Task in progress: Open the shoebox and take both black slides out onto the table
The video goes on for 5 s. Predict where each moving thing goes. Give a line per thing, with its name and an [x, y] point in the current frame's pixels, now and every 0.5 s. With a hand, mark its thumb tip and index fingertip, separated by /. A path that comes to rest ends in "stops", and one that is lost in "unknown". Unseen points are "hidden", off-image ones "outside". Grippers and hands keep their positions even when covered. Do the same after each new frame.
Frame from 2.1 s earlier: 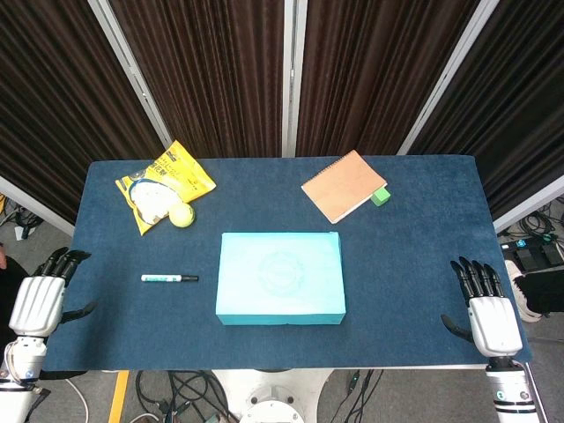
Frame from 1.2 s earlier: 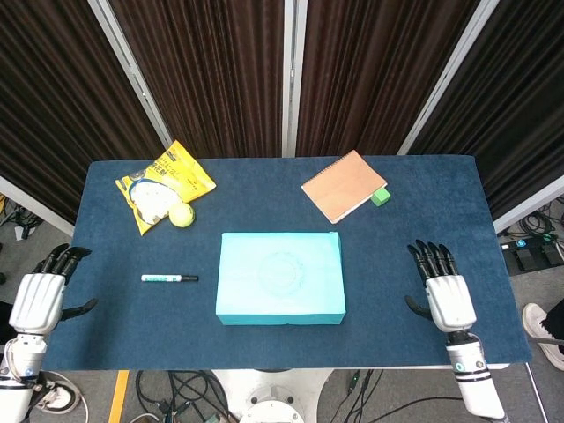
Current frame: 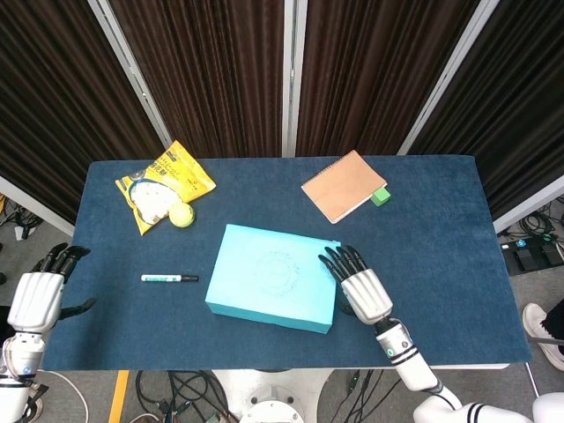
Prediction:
turquoise shoebox: [275, 278] [272, 278] [272, 278] [267, 278] [263, 278] [272, 264] [293, 246] [303, 236] [300, 234] [299, 238] [299, 238]
black slide sandal: hidden hidden hidden hidden hidden [277, 293] [281, 290] [284, 288] stops
right robot hand: [339, 303]/[319, 256] [342, 301]/[325, 256] [340, 290]/[320, 247] [334, 285]/[313, 251] [334, 286]/[317, 258] [347, 275]/[342, 244] [355, 246]/[368, 228] [359, 222]/[380, 204] [365, 216]/[393, 179] [362, 224]/[396, 172] [317, 266]/[315, 220]

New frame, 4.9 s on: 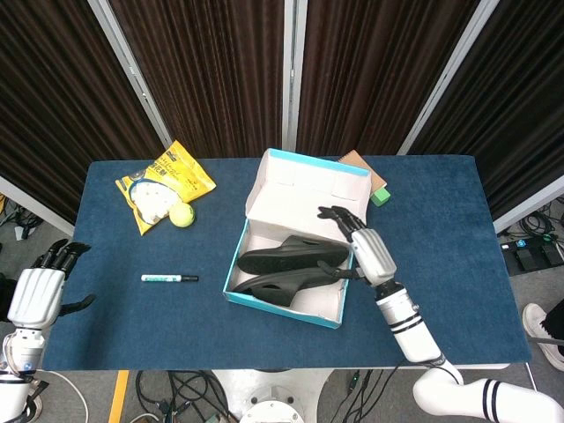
turquoise shoebox: [299, 238] [299, 238] [299, 238] [299, 238] [299, 238] [299, 239] [300, 243] [298, 246] [293, 249] stops
black slide sandal: [285, 284] [285, 284] [285, 284] [285, 284] [284, 288] [284, 289] [284, 290] [281, 279] [312, 260] [399, 253] [435, 256]
black slide sandal: [293, 256] [293, 256] [293, 256] [293, 256] [293, 257] [293, 257] [295, 260] [292, 264] [287, 267] stops
right robot hand: [319, 263]/[318, 215] [306, 290]/[296, 251] [307, 293]/[296, 259] [302, 290]/[292, 261] [300, 297]/[289, 268] [301, 300]/[289, 271] [302, 296]/[292, 269] [304, 285]/[294, 257] [339, 271]/[330, 243] [422, 271]/[417, 242] [460, 276]/[457, 249]

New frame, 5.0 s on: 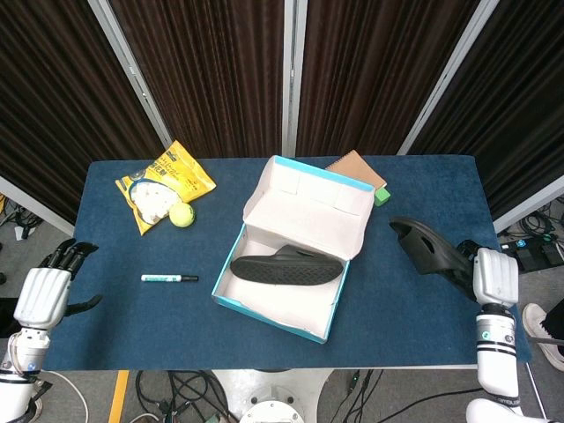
black slide sandal: [435, 256] [421, 254] [410, 278] [416, 280] stops
black slide sandal: [287, 267] [287, 267] [287, 267] [287, 267] [287, 267] [287, 267] [287, 267] [287, 267] [289, 265] [284, 259] [297, 234]
left robot hand: [102, 295]/[98, 247] [100, 297]/[97, 249] [100, 297]/[97, 249] [100, 298]/[98, 249] [98, 297]/[95, 248] [95, 296]/[90, 246] [87, 295]/[80, 247] [79, 297]/[71, 247] [78, 297]/[69, 248] [80, 296]/[71, 247] [82, 296]/[74, 246]
right robot hand: [460, 276]/[457, 249] [443, 271]/[440, 246] [426, 287]/[428, 233] [426, 292]/[425, 235] [367, 281]/[356, 222] [298, 284]/[276, 235] [269, 285]/[245, 244] [260, 283]/[241, 250] [259, 280]/[246, 256] [251, 273]/[239, 252] [265, 249]/[254, 228]

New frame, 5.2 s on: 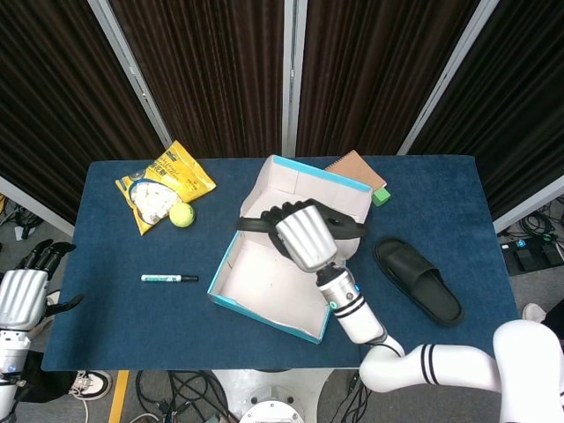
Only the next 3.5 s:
black slide sandal: [305, 223] [403, 226] [430, 239] [430, 243] [422, 248] [419, 253] [418, 247] [418, 247]
left robot hand: [83, 295]/[76, 246] [90, 296]/[85, 247] [94, 297]/[90, 247] stops
right robot hand: [272, 238]/[262, 216] [370, 236]/[363, 207] [393, 243]/[389, 217] [392, 246]/[387, 225] [382, 249]/[376, 222] [381, 261]/[372, 218] [416, 283]/[411, 226] [458, 304]/[465, 237]

